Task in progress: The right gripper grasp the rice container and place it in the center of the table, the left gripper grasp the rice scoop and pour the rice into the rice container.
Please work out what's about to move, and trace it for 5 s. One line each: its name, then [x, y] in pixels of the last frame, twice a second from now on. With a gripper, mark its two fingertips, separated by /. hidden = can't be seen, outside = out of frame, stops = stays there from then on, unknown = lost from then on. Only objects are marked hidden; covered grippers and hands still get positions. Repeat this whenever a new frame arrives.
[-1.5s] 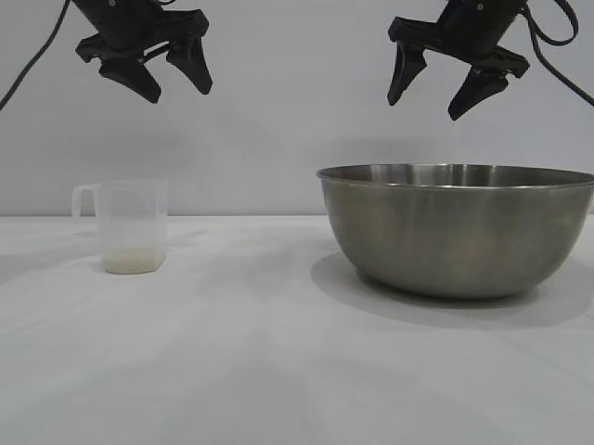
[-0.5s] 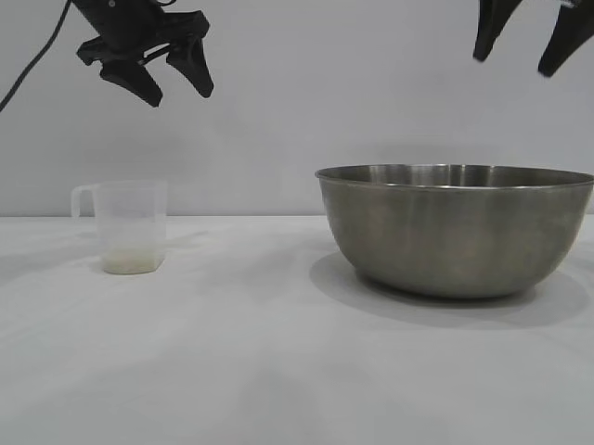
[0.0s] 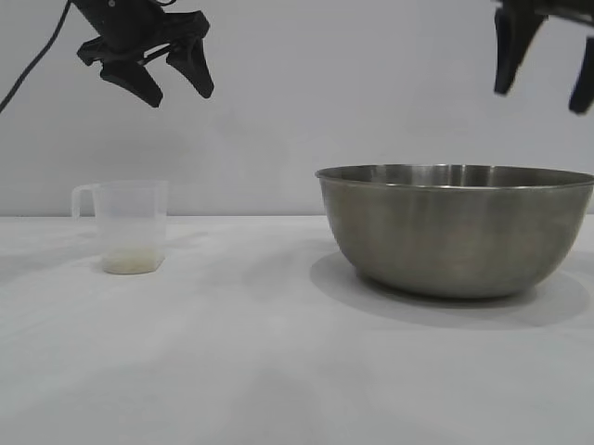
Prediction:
stainless steel bowl: [457, 229] [457, 229] [457, 229] [457, 229] [433, 229] [408, 230] [387, 230] stops
right gripper: [500, 93]/[576, 112] [518, 130]/[576, 144] [536, 167]/[576, 176] [554, 204]/[575, 208] [518, 191]/[560, 200] [480, 176]/[545, 191] [451, 138]/[532, 156] [464, 0]/[535, 16] outside outside outside

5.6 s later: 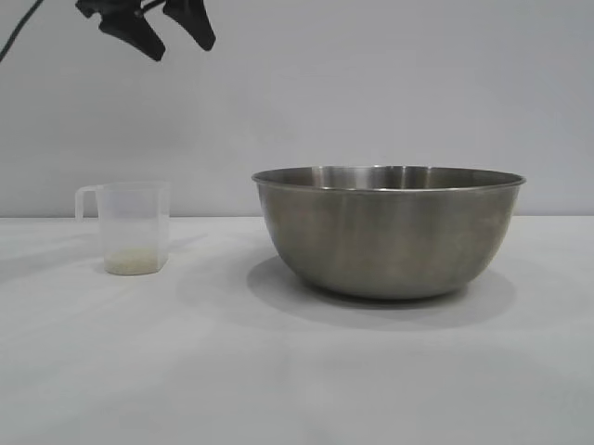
clear plastic measuring cup: [128, 226] [128, 226] [128, 226] [128, 226] [128, 226] [128, 226] [128, 226] [128, 226] [135, 227] [127, 226] [182, 173]
left gripper: [159, 60]/[209, 50] [163, 32]/[213, 17] [116, 37]/[175, 26] [62, 54]/[119, 48] [59, 95]/[62, 85] [58, 199]/[62, 183] [75, 232]/[80, 217] [84, 237]/[87, 212] [102, 228]/[110, 206] [129, 217]/[131, 207] [187, 150]/[188, 140]

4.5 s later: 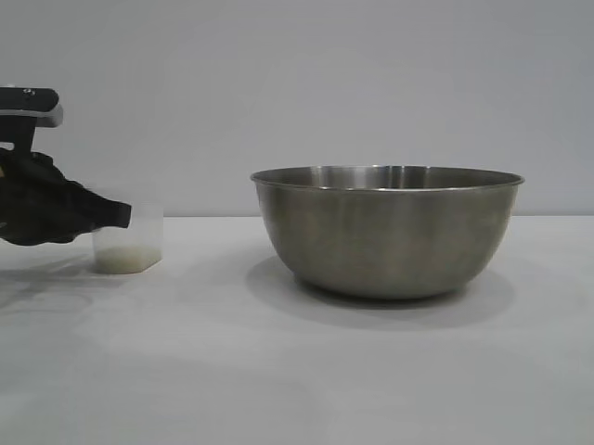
clear plastic measuring cup: [125, 228] [180, 175] [234, 122] [288, 69] [314, 100] [339, 86] [331, 60] [260, 70] [188, 80] [138, 140] [115, 185]
left gripper: [127, 220]/[129, 210] [185, 153]/[185, 143] [243, 86]/[242, 76] [300, 18]/[298, 9] [359, 62]/[363, 49] [395, 48]/[402, 37] [386, 21]/[394, 10] [301, 43]/[306, 32] [215, 64]/[219, 53] [160, 109]/[162, 98] [128, 165]/[131, 154]

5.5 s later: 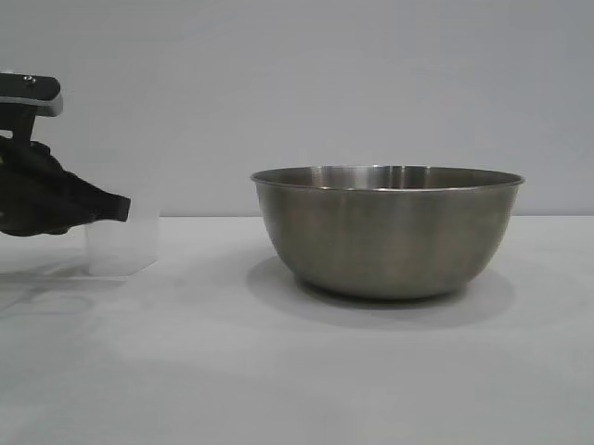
left gripper: [125, 214]/[129, 203] [113, 215]/[90, 203] [86, 146]/[64, 156] [61, 6]/[32, 4] outside outside outside outside outside outside outside

